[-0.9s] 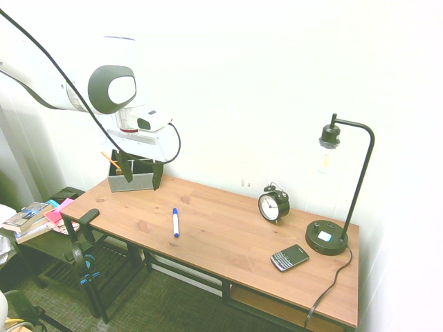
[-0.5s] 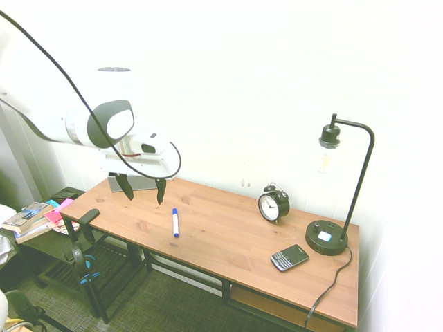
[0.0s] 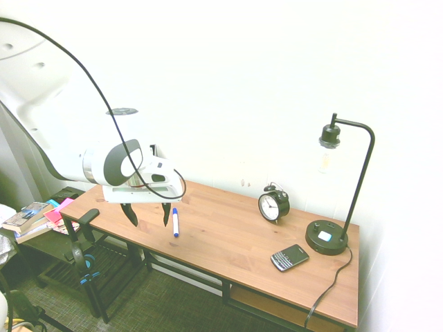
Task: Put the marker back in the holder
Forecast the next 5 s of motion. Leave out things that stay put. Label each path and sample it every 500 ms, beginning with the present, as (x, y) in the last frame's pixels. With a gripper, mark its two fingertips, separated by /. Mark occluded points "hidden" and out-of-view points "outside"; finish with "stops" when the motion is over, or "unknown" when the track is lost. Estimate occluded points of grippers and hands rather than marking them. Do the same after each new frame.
blue and white marker: (175, 223) (175, 223) (175, 223) (175, 223) (179, 221) (175, 214) (146, 188) (124, 166) (130, 167) (136, 169) (138, 169)
robot gripper with black fingers: (136, 226)/(165, 226) (155, 228)/(182, 227) (162, 230)/(185, 229) (168, 232)/(187, 230) (175, 231)/(184, 230) (172, 225)/(177, 224) (142, 196)/(147, 196) (118, 172)/(123, 173) (122, 172)/(126, 173) (127, 173)/(131, 175) (129, 171)/(135, 173)

